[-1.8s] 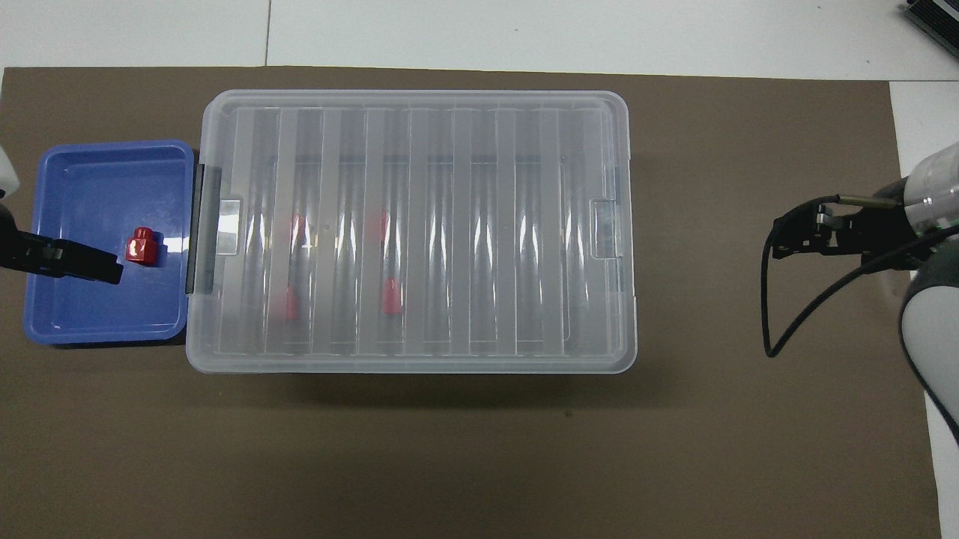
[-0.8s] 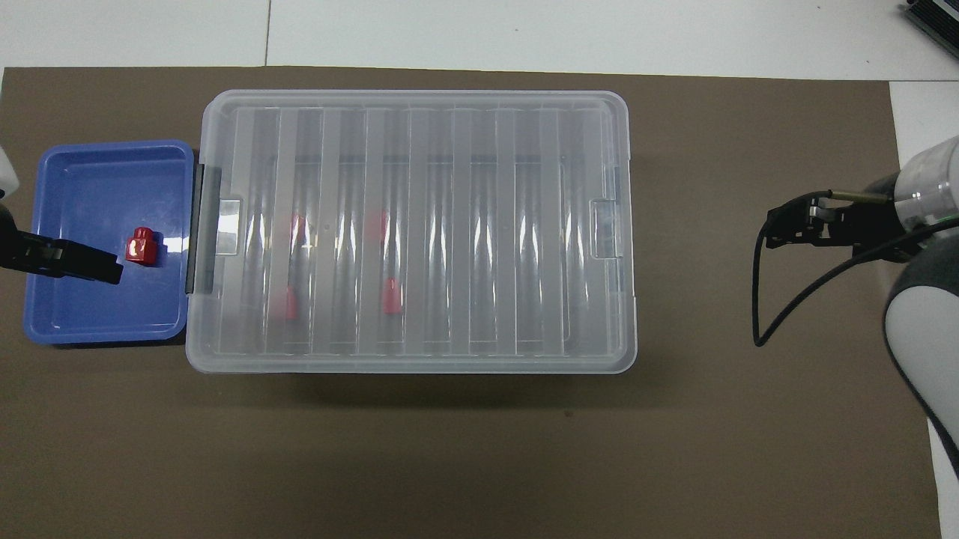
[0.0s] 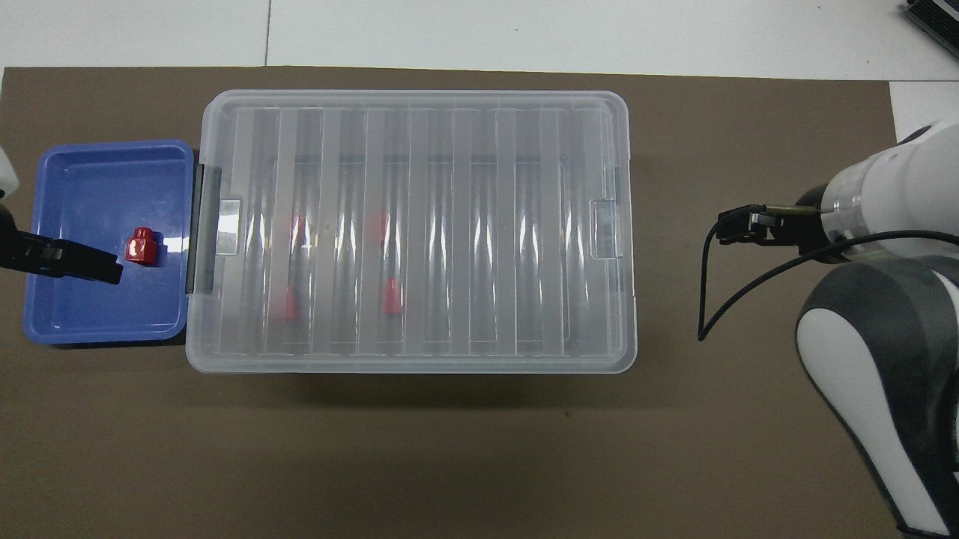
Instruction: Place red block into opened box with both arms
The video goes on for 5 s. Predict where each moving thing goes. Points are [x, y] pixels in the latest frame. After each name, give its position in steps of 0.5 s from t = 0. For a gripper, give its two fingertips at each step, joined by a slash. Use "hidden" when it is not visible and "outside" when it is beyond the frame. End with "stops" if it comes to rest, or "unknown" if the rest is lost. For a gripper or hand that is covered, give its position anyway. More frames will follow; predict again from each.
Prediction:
clear ribbed plastic lid: [414, 231] [414, 231] [414, 231] [415, 231] [433, 231] [478, 231] [530, 231] [560, 231] [573, 231] stops
robot's left gripper: [112, 272]/[32, 262] [112, 272]/[32, 262] [112, 272]/[32, 262] [112, 272]/[32, 262] [112, 272]/[32, 262] [112, 272]/[32, 262] [112, 272]/[32, 262] [112, 272]/[32, 262] [106, 271]/[26, 262] [78, 253]/[4, 253] [142, 249]/[83, 244]
robot's right gripper: [793, 246]/[721, 237] [717, 235]/[651, 231] [685, 243]/[621, 239] [683, 252]/[620, 249] [702, 256]/[639, 251] [750, 259]/[686, 259] [806, 257]/[744, 264] [838, 256]/[777, 266] [850, 256]/[789, 266] [844, 252]/[779, 257] [824, 250]/[750, 245]

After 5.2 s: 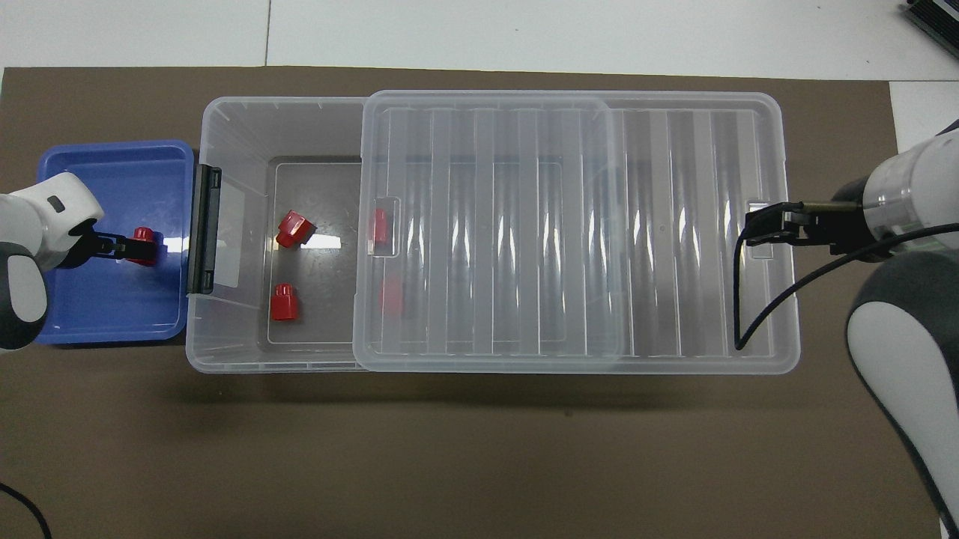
small red block: [142, 247] [142, 247] [143, 247] [148, 247] [137, 234] [164, 211] [273, 202] [309, 231] [336, 259] stops
robot's left gripper: [147, 249]/[90, 242] [168, 251]/[115, 244] [167, 250]/[120, 243] [157, 249]/[138, 246] [118, 227]/[97, 224] [195, 208]/[171, 210] [283, 196]/[260, 200] [318, 226]/[297, 229] [344, 255]/[325, 259] [345, 265]/[326, 268] [345, 264]/[324, 268]
robot's right gripper: [838, 245]/[759, 238] [880, 245]/[795, 234] [881, 258]/[795, 247] [896, 258]/[810, 246] stops

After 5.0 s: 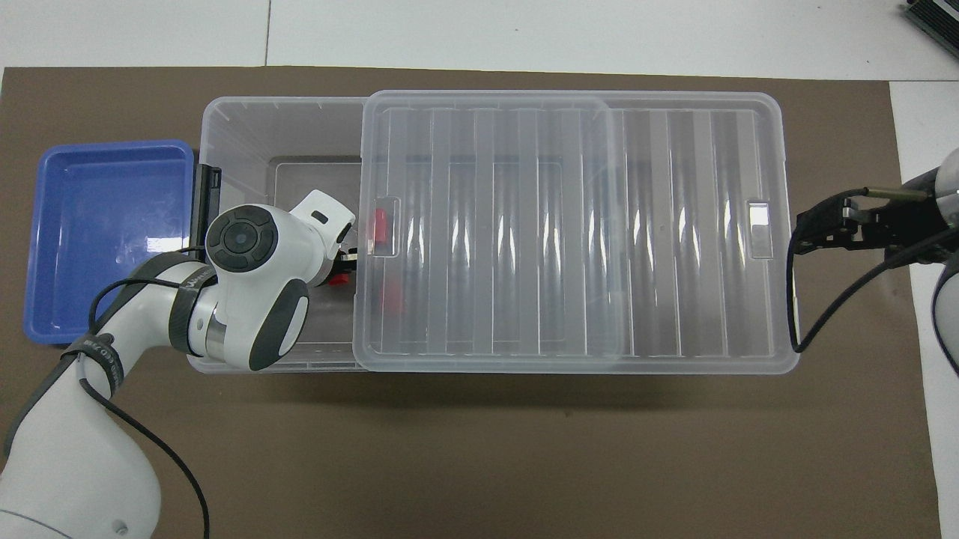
clear ribbed plastic lid: [574, 231] [574, 231] [574, 231] [574, 231] [574, 231] [574, 231] [552, 231] [496, 231] [452, 231] [434, 231] [423, 231]
robot's left gripper: [345, 264]/[324, 268] [355, 261]/[306, 269] [323, 237]/[266, 248] [200, 212]/[128, 216] [103, 215]/[23, 214] [86, 237]/[1, 236] [95, 259]/[13, 258] [94, 260]/[11, 258] [85, 260]/[1, 260] stops
robot's right gripper: [896, 259]/[810, 246] [896, 259]/[810, 246] [912, 259]/[826, 244] [898, 235]/[823, 219] [875, 227]/[856, 222] [844, 215]/[842, 214] [788, 210]/[787, 210] [728, 214]/[727, 214] [684, 227]/[684, 227] [661, 234]/[660, 234] [654, 237]/[652, 237]

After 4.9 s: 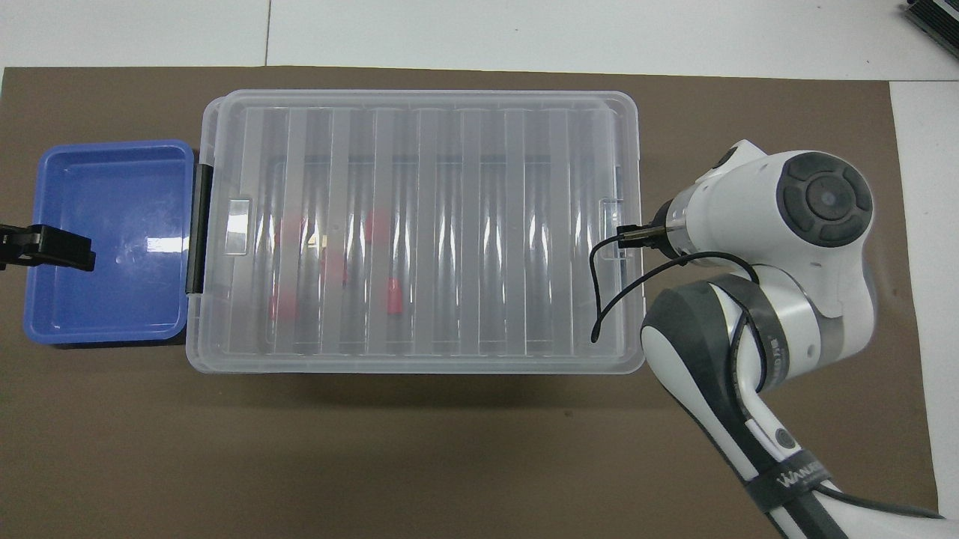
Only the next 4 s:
robot's right gripper: [654, 237]/[653, 237] [652, 238]/[650, 238] [648, 239]/[644, 240] [712, 228]/[674, 228] [837, 242]/[763, 228] [898, 244]/[809, 229] [886, 251]/[799, 237] [882, 259]/[795, 245] [883, 266]/[798, 251]

